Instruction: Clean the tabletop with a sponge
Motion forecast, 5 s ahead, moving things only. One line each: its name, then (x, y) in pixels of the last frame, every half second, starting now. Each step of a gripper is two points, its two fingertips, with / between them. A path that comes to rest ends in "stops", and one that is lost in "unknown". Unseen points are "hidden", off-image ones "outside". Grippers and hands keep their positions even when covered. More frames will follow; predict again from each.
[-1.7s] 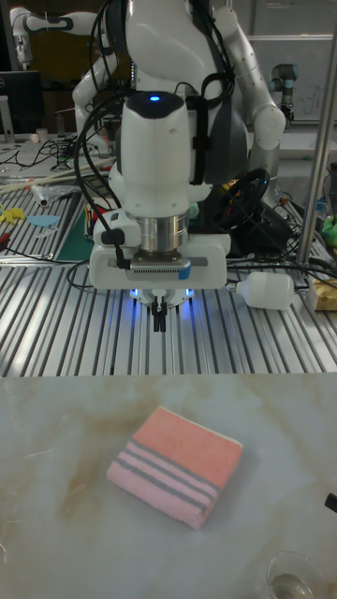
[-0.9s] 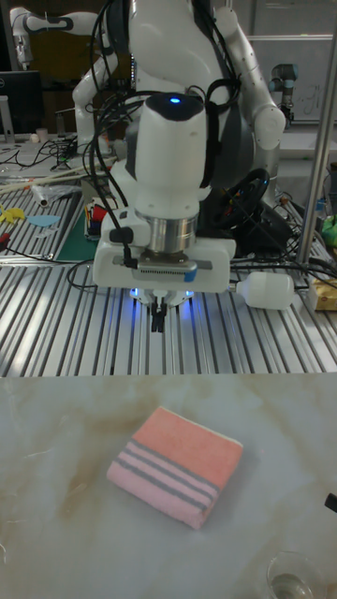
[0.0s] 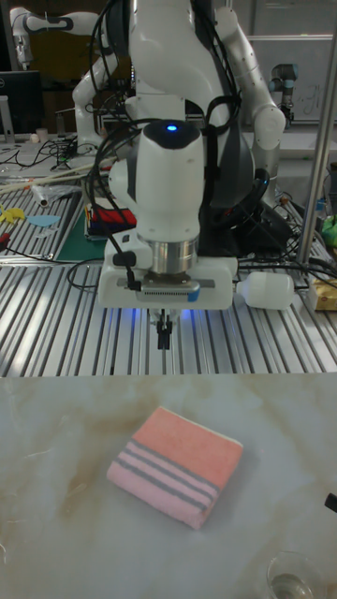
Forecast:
robot gripper: (160, 348)/(167, 349) (160, 362)/(166, 362) (159, 375)/(166, 375) (159, 378)/(166, 378) (159, 380)/(166, 380) (159, 381)/(165, 381) (159, 385)/(166, 385) (161, 388)/(167, 389) (162, 392)/(168, 393) (159, 403)/(166, 403) (156, 416)/(163, 416)

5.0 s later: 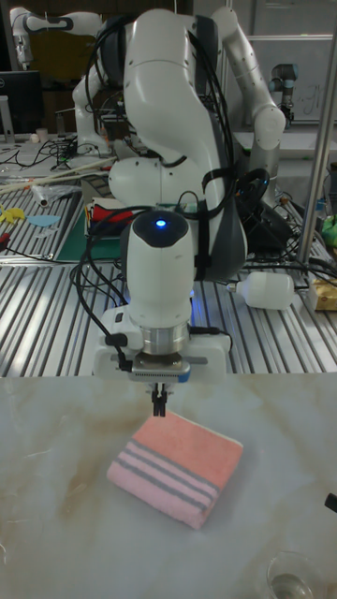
robot gripper: (156, 416)/(163, 416) (157, 423)/(163, 424) (157, 430)/(164, 431) (163, 438)/(169, 438) (172, 446)/(179, 446) (172, 447)/(179, 448) (172, 449)/(179, 449) (170, 451)/(177, 451) stops

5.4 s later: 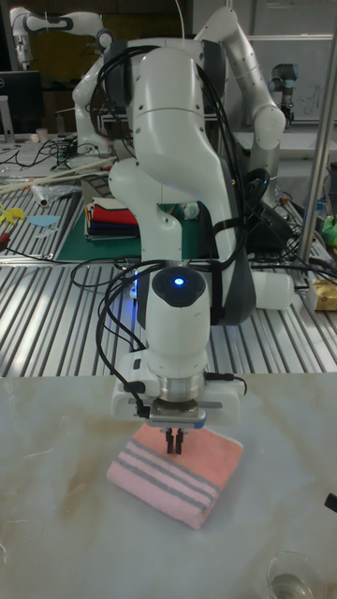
pink striped folded towel: (176, 466) (176, 466) (176, 466) (176, 466) (176, 466) (176, 467) (176, 468) (176, 468) (177, 470) (177, 472) (177, 473)
robot gripper: (170, 453)/(179, 454) (155, 452)/(194, 454) (151, 452)/(198, 455) (148, 453)/(202, 456) (151, 459)/(205, 461) (151, 462)/(205, 464) (151, 465)/(205, 467) (151, 468)/(205, 471) (155, 469)/(200, 470) (159, 469)/(196, 470) (164, 470)/(192, 470)

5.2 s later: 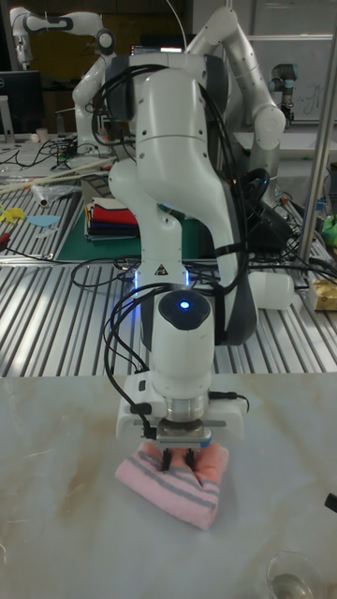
pink striped folded towel: (177, 474) (176, 469) (173, 463) (160, 457) (140, 453) (105, 451) (77, 452) (64, 459) (68, 474) (72, 489) (74, 498)
robot gripper: (165, 470)/(190, 469) (165, 464)/(190, 464) (163, 456)/(187, 457) (150, 450)/(174, 451) (131, 447)/(155, 447) (95, 443)/(121, 444) (66, 443)/(92, 445) (52, 451)/(80, 452) (57, 466)/(84, 467) (61, 481)/(88, 483) (63, 490)/(90, 492)

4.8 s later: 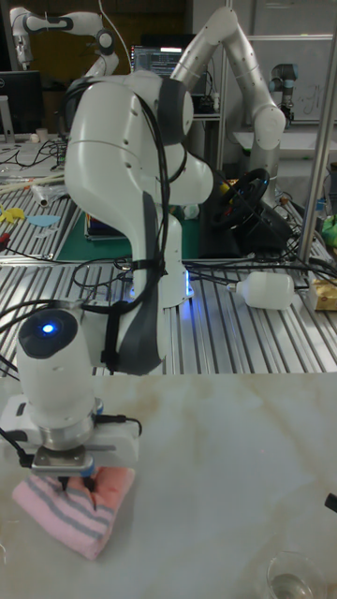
pink striped folded towel: (74, 498) (72, 498) (71, 498) (57, 498) (39, 498) (23, 494) (13, 474) (6, 460) (11, 472) (15, 485) (11, 490)
robot gripper: (64, 490)/(91, 492) (62, 490)/(89, 492) (60, 490)/(87, 492) (46, 489)/(73, 491) (29, 488)/(56, 491) (13, 483)/(40, 487) (6, 463)/(30, 467) (0, 450)/(23, 453) (3, 461)/(27, 465) (5, 473)/(32, 477) (6, 478)/(34, 482)

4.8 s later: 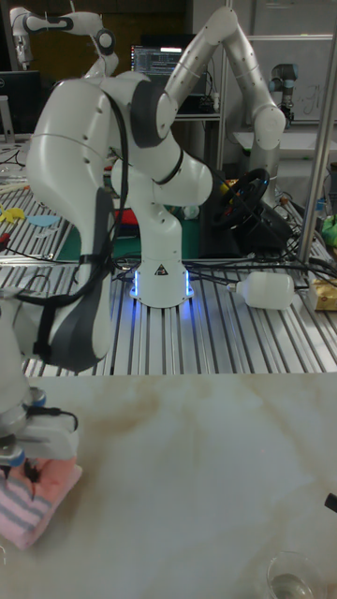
pink striped folded towel: (17, 490) (3, 490) (0, 482) (0, 468) (2, 456) (11, 447) (29, 444) (53, 448) (33, 454) (12, 459) (0, 462)
robot gripper: (6, 478)/(34, 482) outside outside outside outside outside (18, 432)/(43, 437) (41, 436)/(65, 441) outside outside outside

